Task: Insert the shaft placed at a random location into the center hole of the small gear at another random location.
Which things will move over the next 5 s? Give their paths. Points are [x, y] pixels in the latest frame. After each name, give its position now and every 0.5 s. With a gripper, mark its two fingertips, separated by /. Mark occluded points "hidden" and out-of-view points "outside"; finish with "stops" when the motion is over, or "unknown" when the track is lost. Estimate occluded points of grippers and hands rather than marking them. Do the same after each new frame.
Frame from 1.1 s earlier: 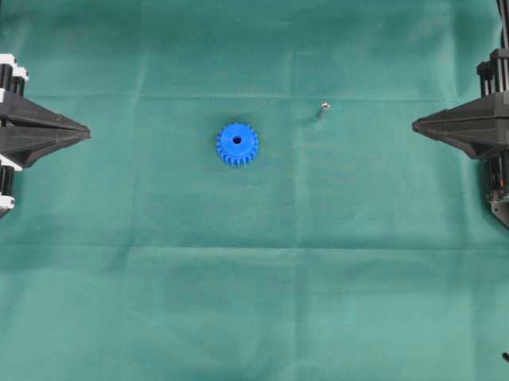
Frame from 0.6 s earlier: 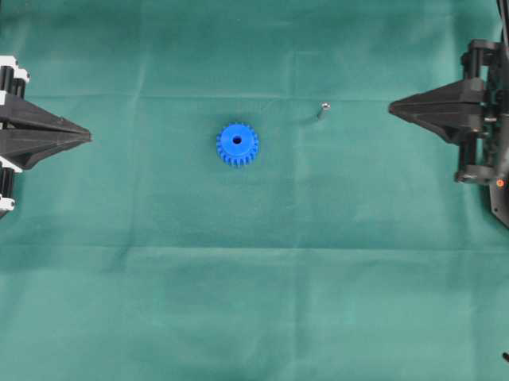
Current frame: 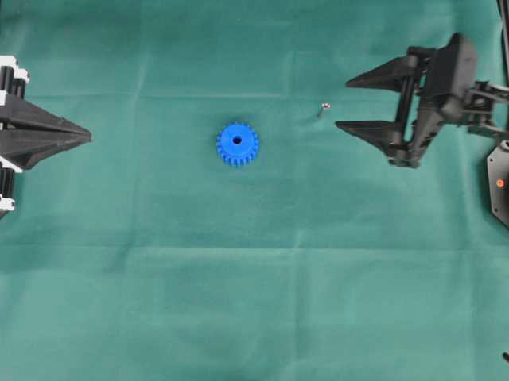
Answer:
small metal shaft: [323, 111] [323, 111] [323, 111] [323, 110] [326, 105] [328, 98] [317, 100] [284, 110] [245, 123] [233, 130] [234, 132]
robot's right gripper: [333, 125]/[343, 80] [313, 122]/[326, 82] [314, 116]/[322, 90] [317, 107]/[319, 101] [320, 100]/[322, 94] [324, 92]/[326, 85] [320, 93]/[322, 86] [275, 106]/[276, 99] [230, 120]/[231, 113] [223, 126]/[224, 119] [224, 127]/[225, 120]

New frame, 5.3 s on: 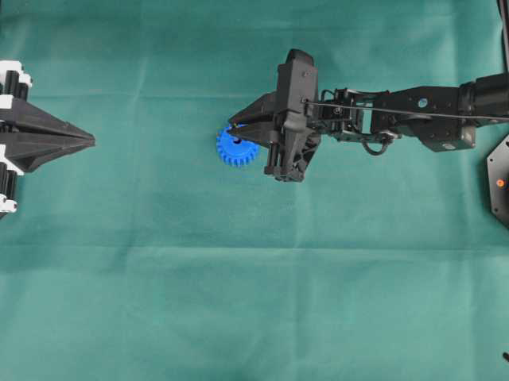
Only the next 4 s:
robot's right gripper: [224, 130]/[225, 123] [225, 135]/[226, 128] [226, 139]/[227, 133] [226, 140]/[228, 133] [225, 151]/[229, 123] [222, 159]/[228, 117] [221, 147]/[228, 101] [233, 148]/[239, 102] [270, 152]/[276, 106]

